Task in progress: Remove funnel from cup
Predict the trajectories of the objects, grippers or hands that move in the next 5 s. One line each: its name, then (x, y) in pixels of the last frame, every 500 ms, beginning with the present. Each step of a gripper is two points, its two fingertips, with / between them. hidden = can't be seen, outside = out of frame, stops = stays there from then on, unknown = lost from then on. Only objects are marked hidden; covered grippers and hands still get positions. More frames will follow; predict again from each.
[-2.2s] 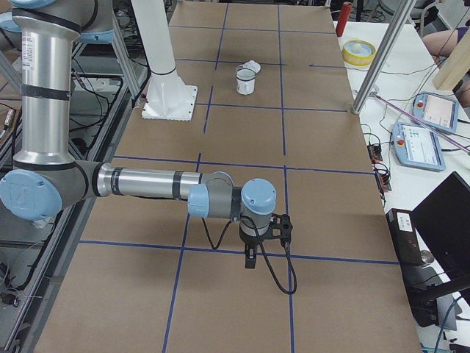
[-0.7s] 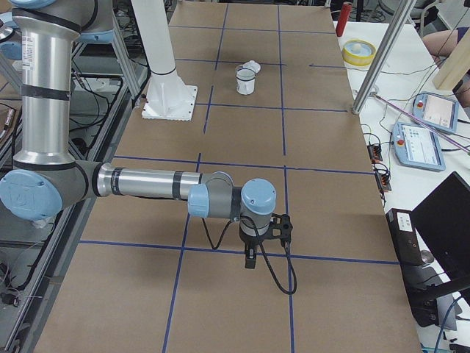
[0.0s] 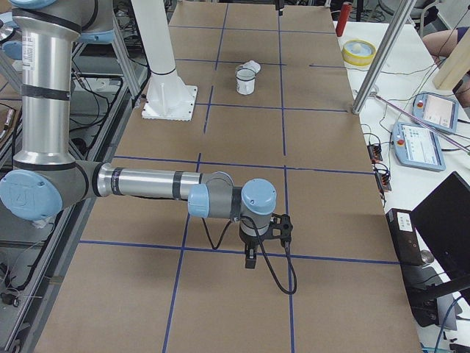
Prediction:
clear glass funnel: (245, 76) (245, 76) (245, 76) (245, 76) (245, 76) (244, 74) (243, 70) (247, 58) (273, 53) (297, 54) (302, 63)
robot's left gripper: (275, 15)/(278, 20) (266, 39)/(276, 43) (252, 56)/(264, 62) (248, 70)/(261, 76) (245, 75)/(256, 81) (247, 79)/(251, 81) (249, 78)/(249, 78) (255, 64)/(255, 64) (286, 51)/(287, 51) (305, 52)/(305, 52) (309, 58)/(309, 57)

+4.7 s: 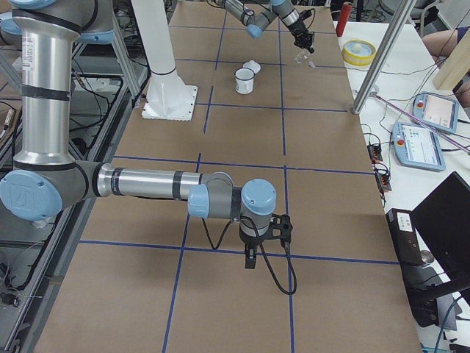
clear glass funnel: (304, 58) (300, 67) (298, 72) stops
robot's left gripper: (310, 55)/(310, 55) (305, 62)/(306, 61) (300, 69)/(301, 68) (296, 70)/(302, 67) (281, 65)/(292, 61) (263, 51)/(273, 52) (250, 53)/(258, 58) (244, 63)/(251, 70) stops

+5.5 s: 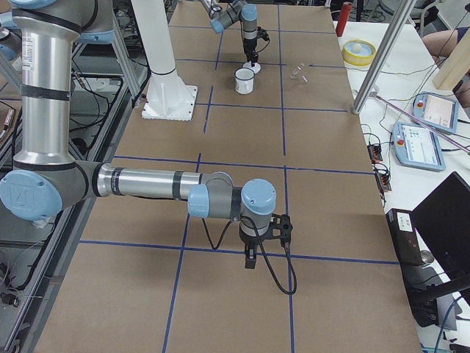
white lid with knob: (251, 68) (251, 68) (254, 64) (261, 56) (257, 60) (251, 67) (249, 68) (247, 70) stops
robot's left gripper: (247, 64)/(251, 69) (248, 64)/(252, 68) (252, 62)/(254, 65) (258, 52)/(261, 54) (254, 57)/(258, 59) (246, 65)/(250, 68) (245, 66)/(248, 69) (244, 67)/(247, 70) stops

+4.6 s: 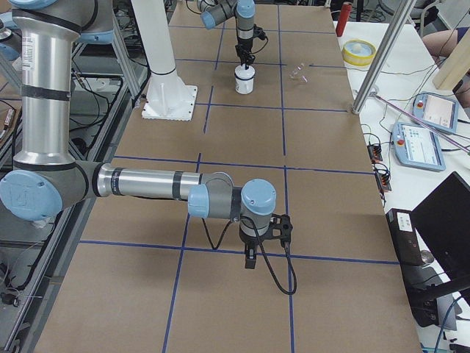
robot's left gripper: (242, 68)/(245, 71) (241, 68)/(245, 72) (240, 69)/(244, 73) (240, 64)/(248, 72) (266, 41)/(271, 49) (283, 7)/(284, 15) outside outside outside outside outside

